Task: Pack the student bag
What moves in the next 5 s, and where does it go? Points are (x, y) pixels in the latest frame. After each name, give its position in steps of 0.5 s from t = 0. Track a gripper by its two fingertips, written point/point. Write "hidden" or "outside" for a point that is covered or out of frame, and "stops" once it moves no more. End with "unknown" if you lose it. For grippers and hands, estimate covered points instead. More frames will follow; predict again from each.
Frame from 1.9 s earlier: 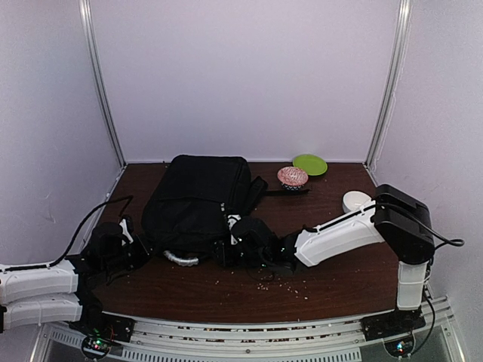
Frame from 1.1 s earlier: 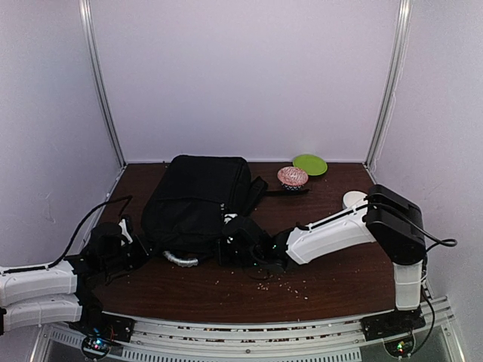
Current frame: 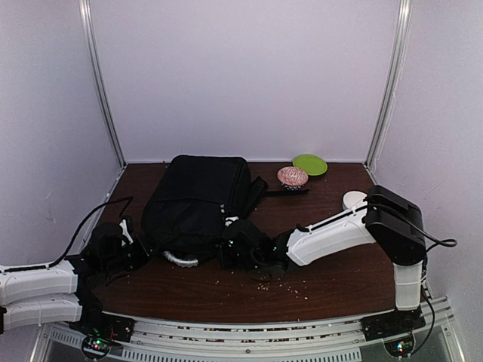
left gripper: (155, 246)/(156, 250) (155, 246)/(157, 250) (157, 248)/(160, 253) (165, 251)/(170, 258) (179, 252)/(185, 260) (188, 250)/(194, 260) (184, 249)/(188, 257) (179, 251)/(181, 256) (177, 252)/(178, 256) (175, 254)/(177, 258) (169, 256)/(170, 260)
right gripper: (216, 246)/(215, 250) (216, 246)/(215, 250) (216, 247)/(215, 250) (215, 247)/(214, 251) (215, 247)/(214, 251) (214, 247)/(214, 251) (215, 248)/(214, 252) (218, 248)/(218, 252) (227, 247)/(226, 251) (233, 243)/(232, 247) (234, 241)/(233, 245)

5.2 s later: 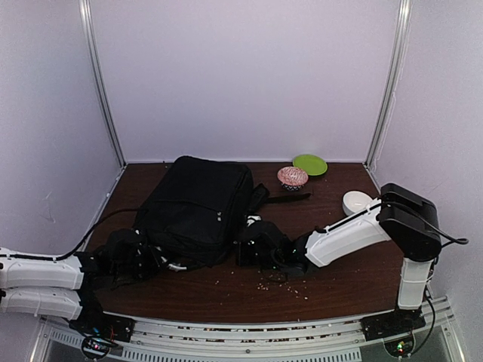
black backpack: (198, 211) (196, 213) (195, 215) (195, 216) (195, 216) (194, 216) (193, 216) (193, 216) (193, 216) (204, 215) (220, 213)
left gripper: (166, 256)/(168, 260) (161, 259)/(163, 263) (157, 262)/(158, 266) (155, 262)/(156, 266) (154, 262)/(156, 266) (155, 262)/(157, 267) (156, 262)/(159, 268) (146, 250)/(153, 258) (138, 212)/(145, 220) (157, 207)/(163, 214) (190, 223)/(193, 229)
right gripper: (233, 241)/(232, 245) (232, 242)/(231, 246) (231, 243)/(230, 247) (231, 241)/(230, 245) (231, 238)/(230, 242) (229, 238)/(228, 243) (227, 238)/(226, 245) (244, 228)/(241, 234) (256, 228)/(252, 233) (276, 226)/(272, 231) (297, 222)/(294, 227)

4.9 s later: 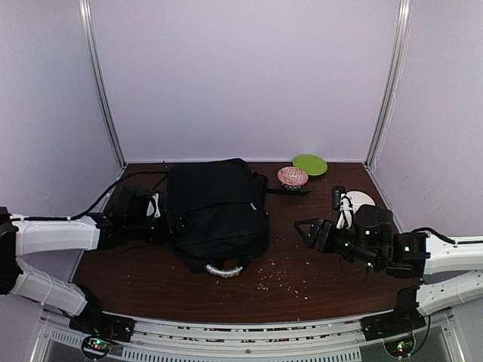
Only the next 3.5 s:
left gripper: (182, 221)/(186, 226) (202, 228)/(204, 233) (196, 228)/(198, 233) (185, 220)/(187, 226) (171, 203)/(175, 209) (157, 186)/(162, 193) (147, 184)/(153, 191) (143, 188)/(149, 194)
right gripper: (297, 221)/(294, 225) (290, 224)/(288, 229) (275, 223)/(273, 229) (279, 218)/(277, 225) (302, 209)/(298, 215) (324, 200)/(320, 204) (341, 200)/(337, 213) (347, 197)/(342, 219)

